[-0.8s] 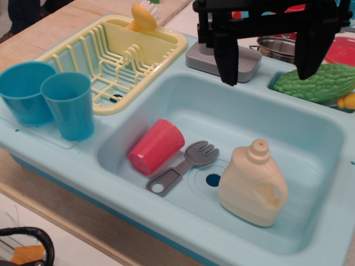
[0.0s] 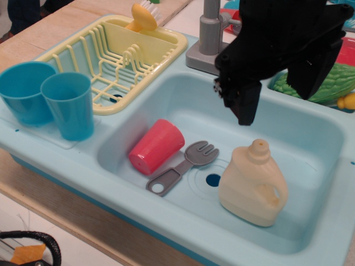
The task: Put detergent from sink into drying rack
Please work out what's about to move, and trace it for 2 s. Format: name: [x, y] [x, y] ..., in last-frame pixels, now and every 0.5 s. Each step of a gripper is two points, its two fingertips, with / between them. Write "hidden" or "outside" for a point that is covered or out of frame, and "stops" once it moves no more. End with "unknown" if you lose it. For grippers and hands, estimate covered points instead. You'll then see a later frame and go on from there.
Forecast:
cream detergent bottle: [253, 186] [253, 186] [254, 187] [238, 146] [211, 75]
black robot gripper: [246, 124]/[305, 99] [252, 153]/[293, 118] [259, 187]/[285, 153] [244, 154]/[268, 127] [216, 77]/[245, 58]

